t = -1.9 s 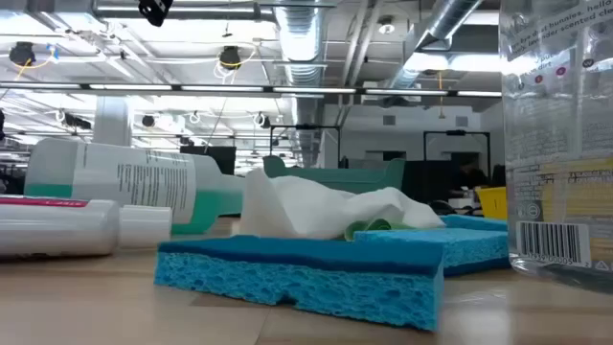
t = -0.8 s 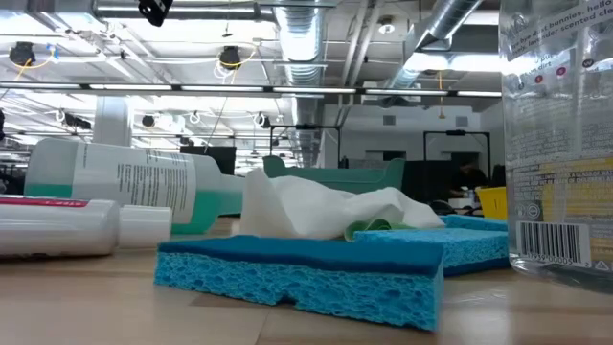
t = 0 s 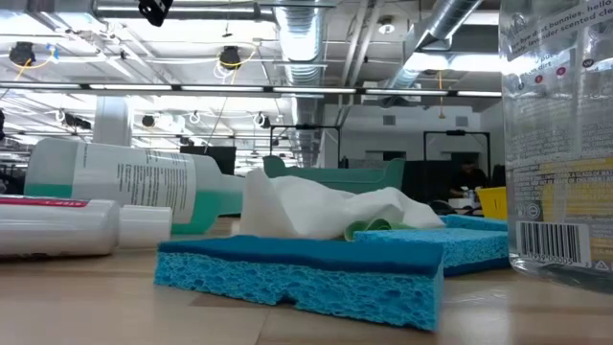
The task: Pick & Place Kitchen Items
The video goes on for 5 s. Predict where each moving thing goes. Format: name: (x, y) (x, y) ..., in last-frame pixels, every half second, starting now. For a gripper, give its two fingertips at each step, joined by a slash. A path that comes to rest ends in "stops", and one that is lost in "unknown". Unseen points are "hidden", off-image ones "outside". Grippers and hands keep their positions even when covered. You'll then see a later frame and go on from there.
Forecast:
robot's right gripper: outside outside outside outside outside outside outside outside/(526, 43) outside/(590, 17) outside outside

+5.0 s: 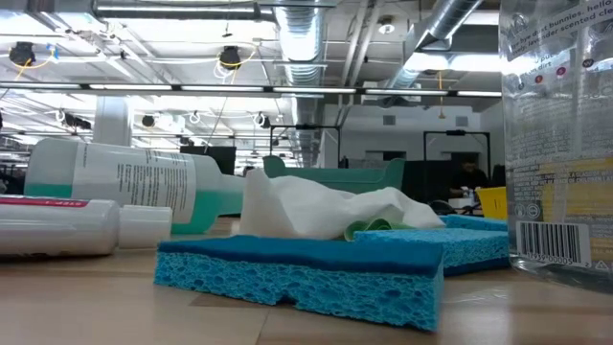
clear spray bottle: (565, 120) (565, 120) (565, 120) (555, 113) (538, 101) (521, 91) (499, 90) (478, 89) (459, 87) (448, 85) (445, 84)
blue sponge: (441, 251) (441, 251) (441, 251) (432, 244) (419, 233) (407, 224) (399, 224) (392, 224) (385, 223) (379, 220) (378, 219)
blue sponge: (508, 233) (508, 233) (508, 233) (510, 233) (513, 234) (514, 234) (505, 232) (497, 231) (490, 230) stops

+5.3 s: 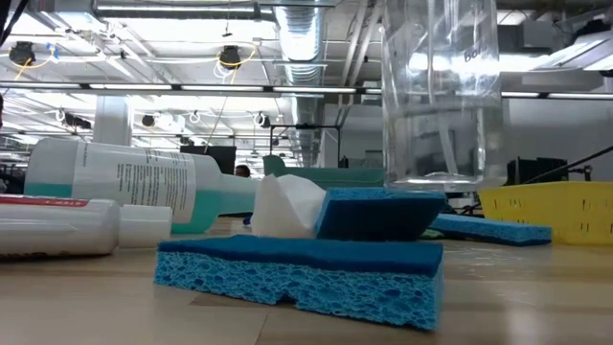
clear spray bottle: (443, 82) (438, 85) (388, 82) (294, 72) (238, 81) (212, 109) (187, 137) (182, 151) (181, 160) stops
blue sponge: (376, 218) (398, 238) stops
robot's left gripper: outside outside outside outside (230, 8)/(236, 5) (200, 51)/(207, 51) (185, 86)/(193, 87) (181, 104)/(188, 103) (179, 105)/(194, 105) (179, 70)/(201, 67) (232, 34)/(237, 20)
robot's right gripper: outside outside outside outside outside outside/(458, 7) outside/(459, 10) outside/(453, 15) stops

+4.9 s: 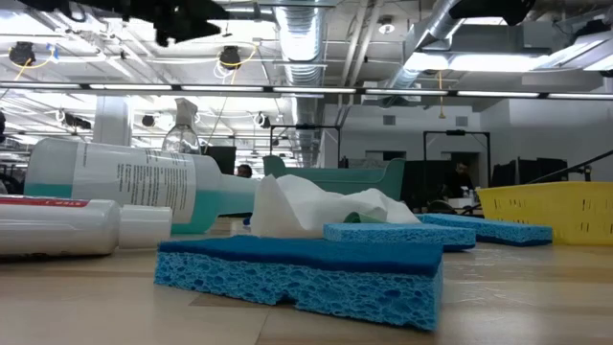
white spray bottle with green liquid: (139, 188) (139, 188) (139, 188) (139, 188) (138, 187) (136, 185) (183, 153) (241, 139) (242, 112) (198, 81) (157, 91)
robot's left gripper: (222, 29)/(231, 16) (259, 97)/(269, 84) (244, 161)/(256, 154) (241, 178)/(253, 169) (232, 213)/(242, 209) (234, 195)/(243, 193) (254, 127)/(264, 120) (256, 81)/(267, 74) (250, 56)/(261, 50) (195, 27)/(207, 22) (157, 41)/(171, 40)
robot's right gripper: outside/(452, 15) outside/(455, 14) outside/(460, 11) outside/(464, 10) outside/(465, 12) outside/(465, 14) outside/(465, 13) outside/(464, 10) outside/(465, 7) stops

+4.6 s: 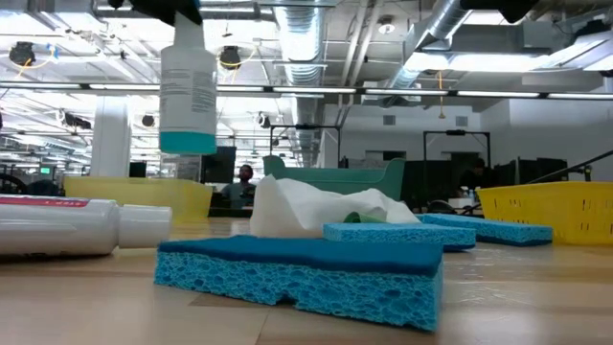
white spray bottle with green liquid: (189, 75) (149, 95) (130, 124) (135, 146) (137, 154) (135, 158) (141, 156) stops
robot's left gripper: (187, 26)/(199, 22) (148, 46)/(163, 46) (125, 72)/(142, 75) (134, 86)/(151, 88) (136, 106)/(153, 109) (126, 104)/(161, 109) (140, 106)/(172, 104) (137, 95)/(165, 87) (137, 102)/(164, 92) (148, 124)/(171, 121) (148, 122)/(163, 122)

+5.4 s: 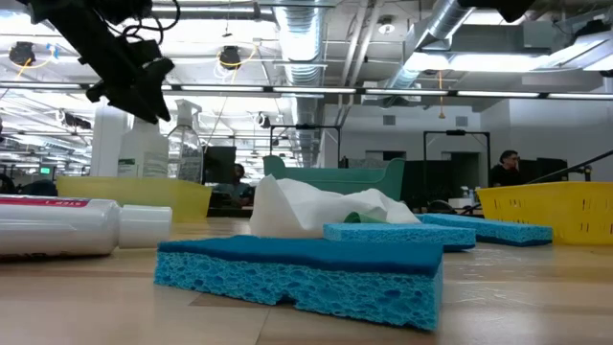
robot's left gripper: (156, 121)/(168, 119) (186, 67)/(183, 44) outside outside (212, 57)/outside (153, 160)/(151, 141) (162, 180)/(170, 170) (143, 206)/(142, 203) (147, 236)/(145, 244) (145, 241)/(142, 250) (150, 241)/(148, 248)
robot's right gripper: outside/(461, 3) outside outside outside outside outside outside outside outside outside outside

